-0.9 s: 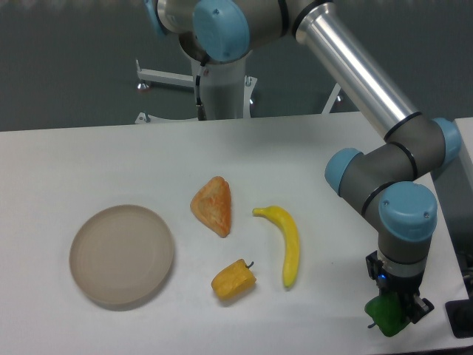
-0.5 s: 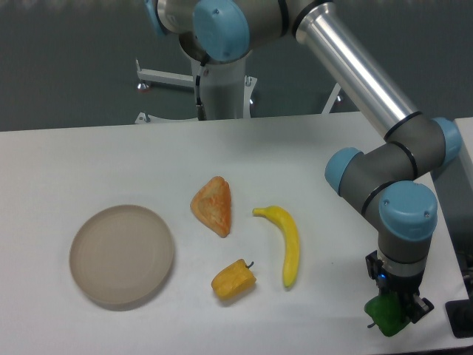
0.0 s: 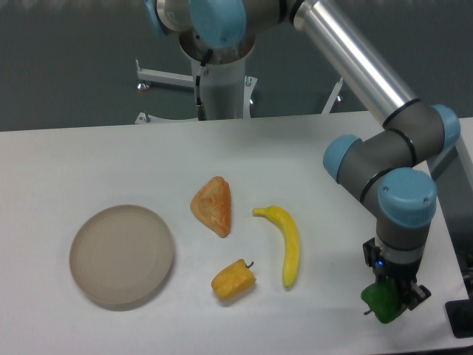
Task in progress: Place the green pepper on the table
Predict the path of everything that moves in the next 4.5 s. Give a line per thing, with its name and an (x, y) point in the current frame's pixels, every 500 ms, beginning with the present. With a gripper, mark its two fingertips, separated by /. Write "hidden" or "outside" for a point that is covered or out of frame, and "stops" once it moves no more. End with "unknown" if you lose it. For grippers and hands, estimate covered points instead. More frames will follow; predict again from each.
green pepper: (383, 300) (378, 261) (358, 209) (330, 185) (317, 182) (315, 186) stops
gripper: (396, 301)/(385, 289) (390, 263)/(379, 252) (372, 207)/(363, 196) (336, 184)/(328, 174) (326, 183)/(318, 173) (324, 187)/(317, 177) (324, 188)/(317, 178) (332, 192)/(315, 171) (343, 194)/(321, 168) (380, 188)/(357, 162)

